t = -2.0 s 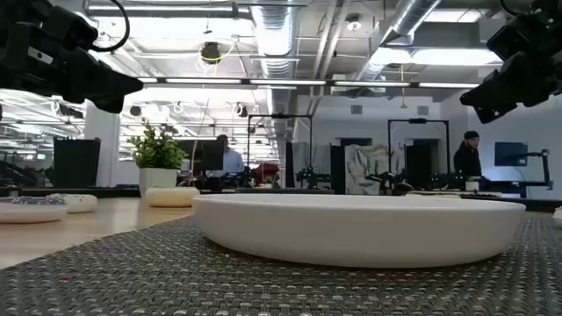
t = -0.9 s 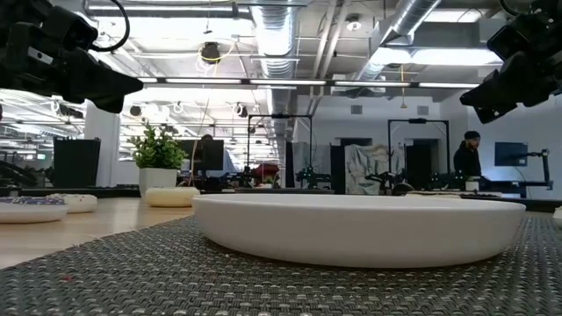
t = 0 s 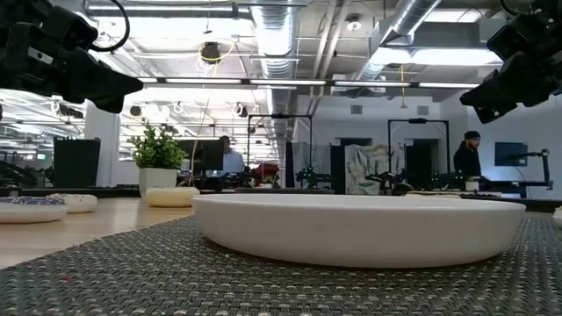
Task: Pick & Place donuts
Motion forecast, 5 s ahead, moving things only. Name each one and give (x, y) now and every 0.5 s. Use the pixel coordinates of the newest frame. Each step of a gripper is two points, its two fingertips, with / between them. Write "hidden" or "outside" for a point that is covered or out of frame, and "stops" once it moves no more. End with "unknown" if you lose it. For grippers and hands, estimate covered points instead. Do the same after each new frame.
robot's left gripper: (140, 87)/(140, 87) (140, 86)/(140, 86) (141, 85)/(141, 85) (139, 70)/(139, 70) (133, 68)/(133, 68) (140, 123)/(140, 123) (123, 157)/(114, 153) (116, 164)/(96, 166) (103, 165)/(101, 165) (59, 195)/(76, 196) (63, 200)/(79, 198)

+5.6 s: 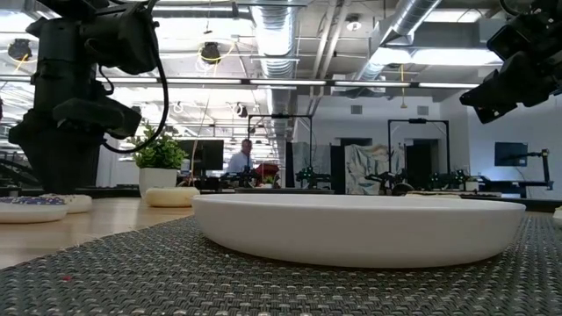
white donut with sprinkles: (65, 204) (63, 203) (78, 195) (155, 154) (238, 153) hidden hidden hidden hidden hidden hidden
robot's left gripper: (51, 200)/(59, 200) (54, 200)/(58, 200) (63, 198)/(65, 198) (157, 151)/(160, 149) (246, 151)/(248, 150) (268, 189)/(270, 189) (267, 192)/(270, 192) (265, 187)/(272, 186) (268, 138)/(274, 137) (231, 107)/(234, 99) (182, 83)/(182, 72)

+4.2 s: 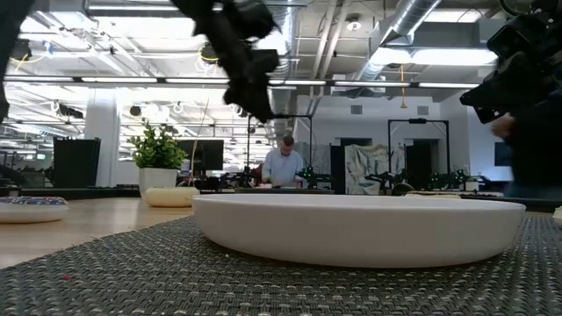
robot's left gripper: (263, 124)/(269, 120) (205, 89)/(207, 80) (178, 85)/(177, 74) (177, 84)/(174, 75) (183, 86)/(178, 79) (191, 88)/(187, 82) (184, 97)/(179, 89) (178, 106)/(173, 98) (180, 103)/(175, 95) stops
robot's right gripper: (462, 103)/(462, 103) (462, 103)/(462, 103) (462, 101)/(462, 101) (453, 95)/(453, 95) (433, 70)/(433, 70) (393, 62)/(393, 62) (407, 120)/(411, 120) (427, 163)/(441, 161) (431, 190)/(447, 188) (432, 201)/(449, 201) (433, 204)/(449, 204)

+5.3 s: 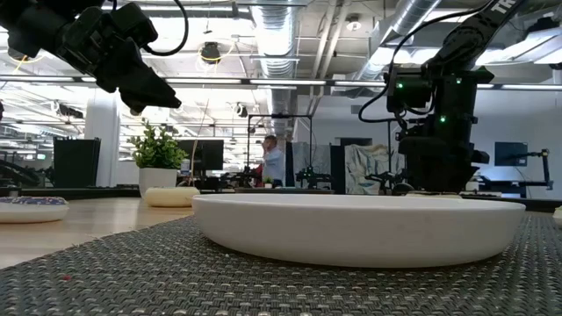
chocolate-glazed donut: (434, 200) (434, 200) (434, 200) (434, 200) (434, 200) (442, 200) (426, 172) (397, 144) (365, 115) (349, 133) (338, 161)
robot's right gripper: (434, 204)/(447, 204) (433, 204)/(445, 204) (433, 204)/(444, 204) (435, 204)/(443, 204) (435, 204)/(443, 204) (444, 205)/(451, 205) (427, 178)/(434, 178) (407, 136)/(415, 141) (368, 121)/(375, 130) (329, 157)/(338, 163) (334, 188)/(343, 190)

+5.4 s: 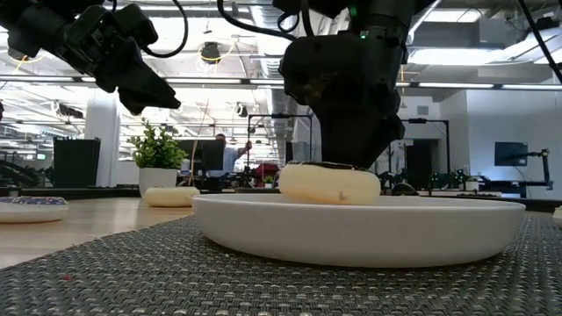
chocolate-glazed donut: (329, 184) (325, 196) (323, 200) stops
blue donut with sprinkles: (27, 210) (27, 210) (27, 210) (27, 210) (27, 210) (27, 210) (27, 210) (27, 210) (25, 210) (25, 205) (20, 197)
robot's left gripper: (180, 104)/(175, 94) (180, 104)/(175, 94) (180, 104)/(175, 95) (180, 104)/(176, 94) (182, 100)/(178, 91) (149, 107)/(140, 98) (68, 185)/(59, 183) (47, 208)/(35, 212) (46, 201)/(33, 204) (60, 200)/(46, 204) (49, 201)/(24, 205)
robot's right gripper: (333, 187)/(345, 191) (336, 187)/(352, 192) (359, 121)/(367, 129) (423, 146)/(423, 149) (402, 137)/(402, 138) (404, 159)/(404, 159) (407, 167)/(407, 167) stops

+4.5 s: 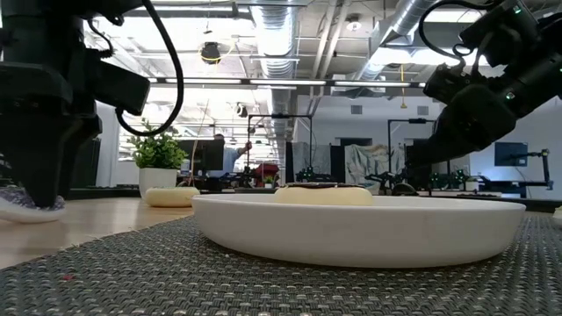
blue donut with sprinkles: (25, 205) (20, 197) (21, 200) (19, 206) (15, 210) (18, 208) (20, 208) (22, 207) (61, 184) (212, 133) (263, 173)
robot's left gripper: (60, 200)/(46, 204) (49, 201)/(24, 205) (47, 200)/(23, 206) (49, 196)/(25, 204) (70, 175)/(51, 182) (42, 202)/(15, 218) (32, 205)/(4, 219) (30, 206)/(9, 217) (65, 184)/(54, 189) (217, 136)/(220, 137) (260, 172)/(264, 177)

